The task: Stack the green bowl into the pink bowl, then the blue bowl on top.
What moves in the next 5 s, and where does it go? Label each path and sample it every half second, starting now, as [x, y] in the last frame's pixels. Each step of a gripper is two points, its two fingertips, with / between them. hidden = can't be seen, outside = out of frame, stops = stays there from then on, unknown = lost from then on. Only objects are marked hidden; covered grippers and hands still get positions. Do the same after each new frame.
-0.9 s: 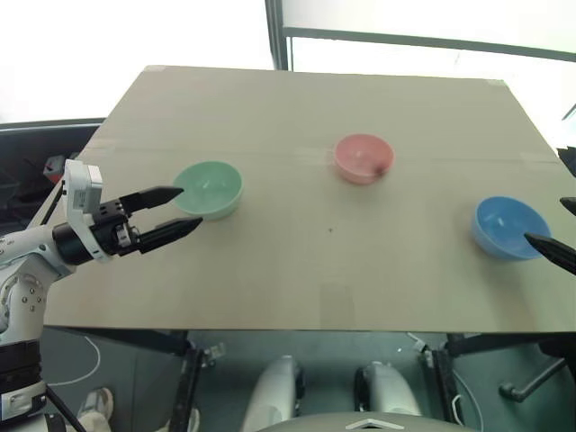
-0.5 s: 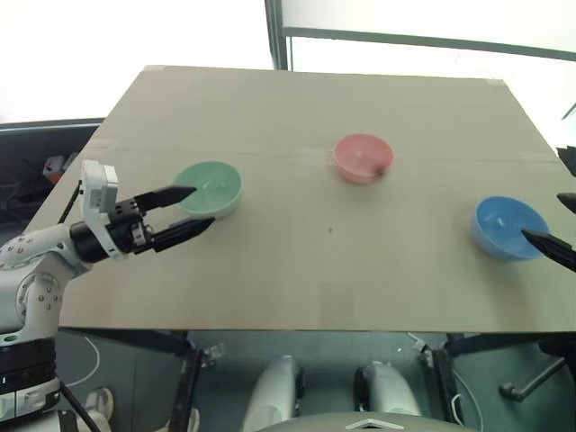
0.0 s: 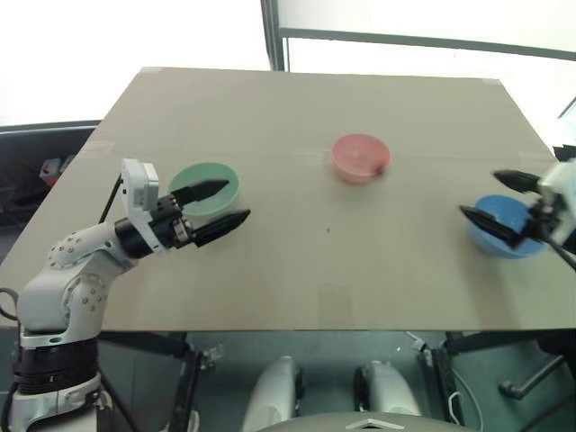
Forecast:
pink bowl: [363, 159] [359, 157] [355, 177] [351, 197] [349, 209] stops
green bowl: [206, 190] [206, 190] [206, 190] [206, 190] [206, 190] [201, 187] [196, 185] [258, 190] [319, 194] [356, 201] [353, 202]
blue bowl: [510, 228] [510, 228] [510, 228] [510, 228] [510, 228] [510, 228] [510, 228] [510, 228] [510, 228] [514, 227] [501, 212]
left gripper: [229, 181]/[251, 211] [253, 191]/[278, 218] [242, 194]/[271, 216] [230, 196]/[263, 215] [215, 201]/[251, 218] [218, 201]/[239, 211] [224, 204]/[232, 208] [263, 188]/[271, 204] [301, 172]/[310, 200] [315, 168]/[325, 209] [304, 178]/[316, 215]
right gripper: [491, 174]/[458, 207] [363, 150]/[349, 187] [354, 181]/[346, 208] [346, 212]/[344, 230] [339, 211]/[336, 251] [344, 187]/[332, 230] [349, 169]/[329, 213] [412, 185]/[383, 222] [475, 202]/[437, 230] [501, 230]/[474, 238] [470, 223]/[460, 226]

